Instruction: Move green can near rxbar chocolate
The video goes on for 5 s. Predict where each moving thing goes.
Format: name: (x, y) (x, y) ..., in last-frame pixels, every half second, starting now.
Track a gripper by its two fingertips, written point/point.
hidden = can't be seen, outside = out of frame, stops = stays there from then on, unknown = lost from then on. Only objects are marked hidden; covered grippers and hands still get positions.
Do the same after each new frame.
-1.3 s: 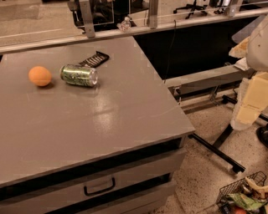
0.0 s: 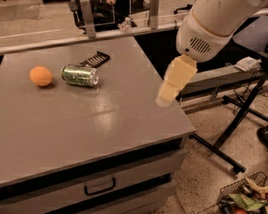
green soda can: (80, 76) (80, 76) (80, 76) (80, 76) (80, 76) (80, 76) (80, 76) (80, 76) (80, 76) (80, 76) (75, 78)
robot gripper with yellow fingers: (161, 103)/(183, 38) (139, 101)/(160, 40) (117, 99)/(136, 42) (113, 96)/(130, 42) (109, 93)/(125, 42) (106, 94)/(120, 47) (99, 98)/(112, 53) (89, 102)/(105, 58) (83, 100)/(101, 60) (77, 96)/(96, 63) (76, 85)/(84, 69)

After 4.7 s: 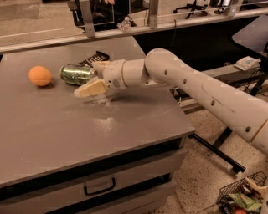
green soda can: (80, 76) (76, 78) (81, 76) (104, 77) (121, 72) (122, 68) (117, 64) (112, 65) (108, 66) (105, 66) (105, 66)
robot gripper with yellow fingers: (76, 94)/(93, 64) (77, 84)/(86, 68) (81, 81)/(90, 66) (102, 81)/(113, 67) (117, 78)/(129, 65) (118, 73)/(131, 60) (113, 68)/(126, 56) (108, 69)/(121, 57) (105, 70)/(117, 59) (100, 75)/(120, 58) (100, 78)/(132, 54)

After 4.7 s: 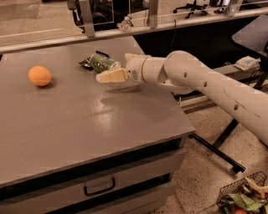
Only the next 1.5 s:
robot gripper with yellow fingers: (98, 78)/(126, 56) (102, 78)/(135, 53) (111, 81)/(150, 54) (119, 84)/(161, 56)

